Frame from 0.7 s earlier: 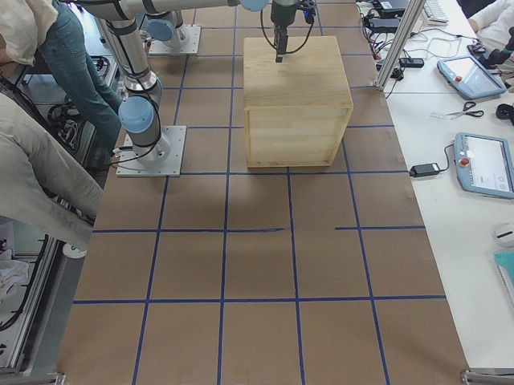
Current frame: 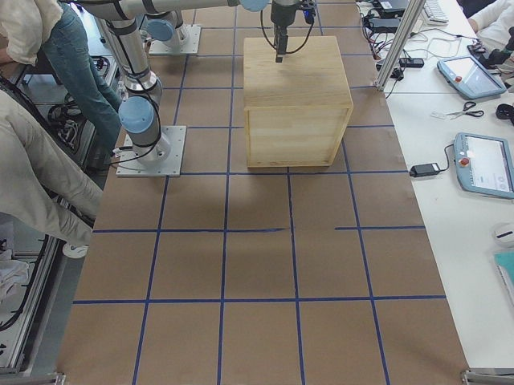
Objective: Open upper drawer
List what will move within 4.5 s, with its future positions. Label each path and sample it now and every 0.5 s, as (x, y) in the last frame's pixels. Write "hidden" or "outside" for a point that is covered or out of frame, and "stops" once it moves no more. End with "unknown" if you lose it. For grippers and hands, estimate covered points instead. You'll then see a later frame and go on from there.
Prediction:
wooden upper drawer: hidden hidden hidden hidden hidden hidden (291, 75) (290, 61) (289, 52) (288, 48)

